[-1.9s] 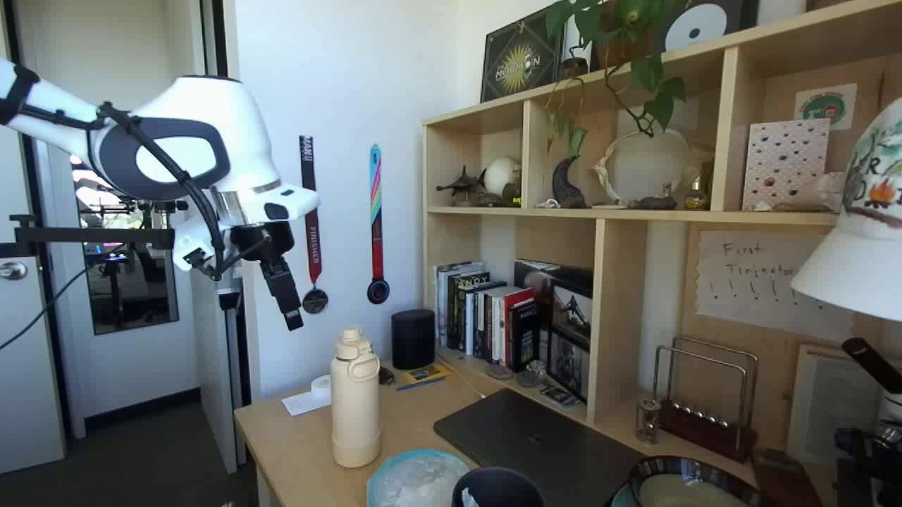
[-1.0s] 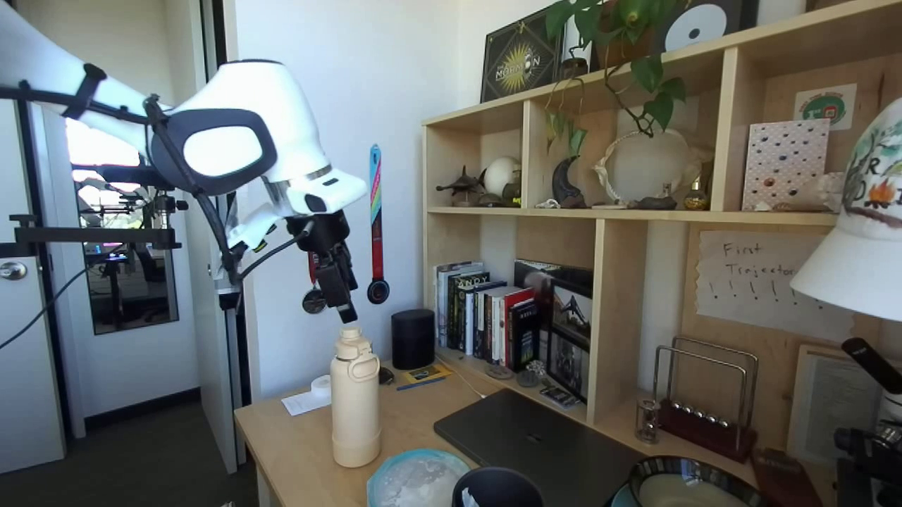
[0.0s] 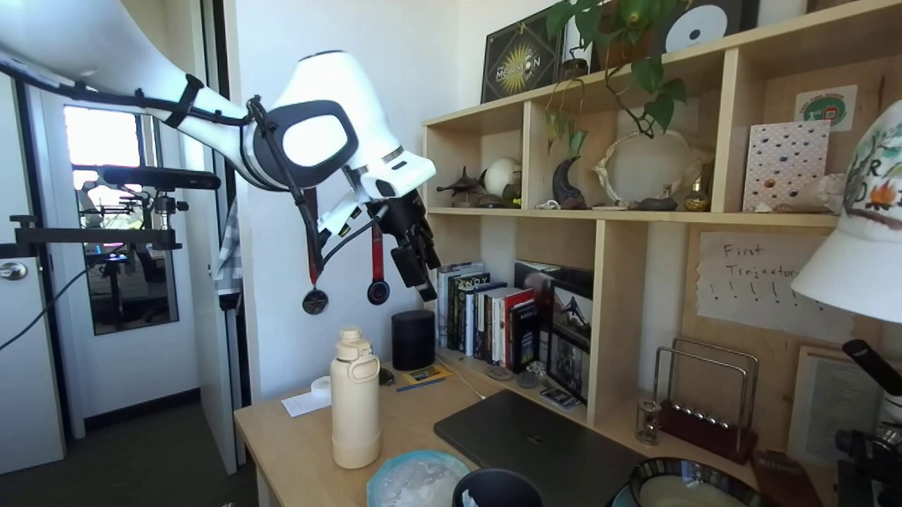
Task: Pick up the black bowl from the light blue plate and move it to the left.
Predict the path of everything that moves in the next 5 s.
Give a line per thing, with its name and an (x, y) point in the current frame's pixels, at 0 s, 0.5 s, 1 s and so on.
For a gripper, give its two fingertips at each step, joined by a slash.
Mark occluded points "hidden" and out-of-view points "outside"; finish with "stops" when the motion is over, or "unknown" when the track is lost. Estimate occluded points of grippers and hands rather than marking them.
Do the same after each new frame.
gripper: (433, 296)/(436, 267) (469, 310)/(471, 278) (569, 344)/(567, 305) (641, 381)/(640, 335) (682, 434)/(684, 381) (684, 481)/(692, 425) outside/(693, 470) outside/(691, 499) outside/(694, 498) outside/(697, 489) outside/(713, 476)

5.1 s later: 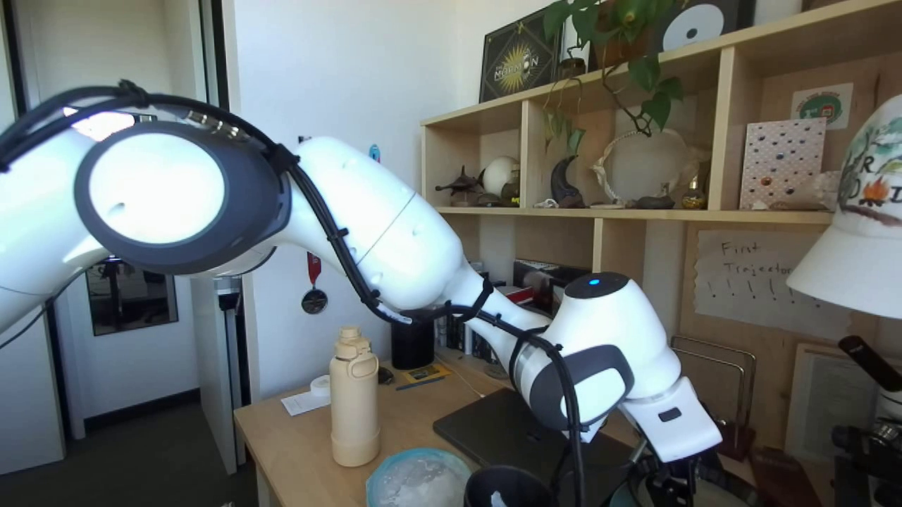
black bowl with patterned rim: (693, 494) (693, 494) (693, 494) (693, 494) (693, 494) (693, 494) (693, 494) (693, 494) (696, 492) (685, 477) (669, 456)
gripper: outside/(715, 471) (707, 481)/(721, 425) (712, 489)/(724, 434) (701, 502)/(712, 452) (678, 498)/(691, 454) outside/(686, 469) outside/(676, 505) outside outside outside (659, 478)/(660, 474)

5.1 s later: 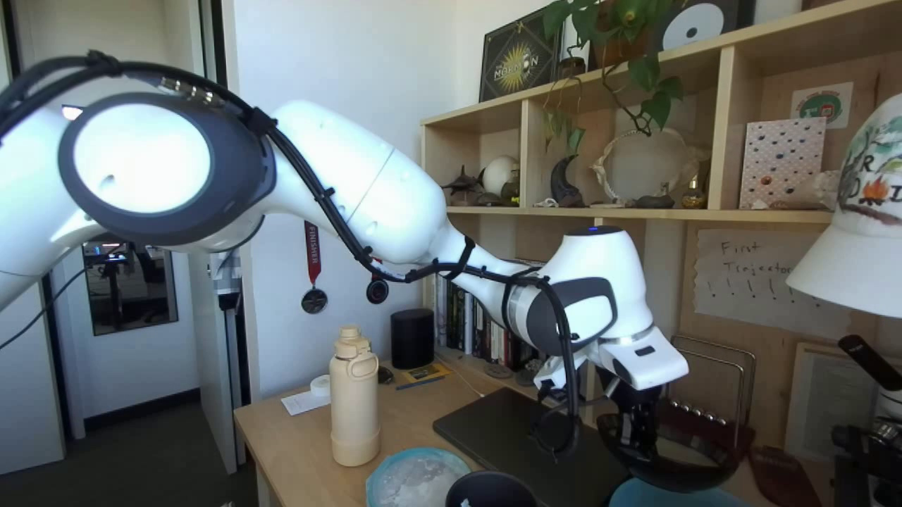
black bowl with patterned rim: (667, 453) (593, 405) (522, 361) (478, 356) (448, 366) (428, 372) (421, 383) stops
gripper: (653, 471)/(654, 466) (585, 408)/(586, 404) (513, 367)/(513, 364) (480, 364)/(480, 361) (459, 383)/(458, 380) (445, 390)/(444, 386) (438, 403)/(437, 400) (441, 407)/(440, 402) (457, 402)/(448, 378) (505, 378)/(490, 347) (544, 355)/(534, 324)

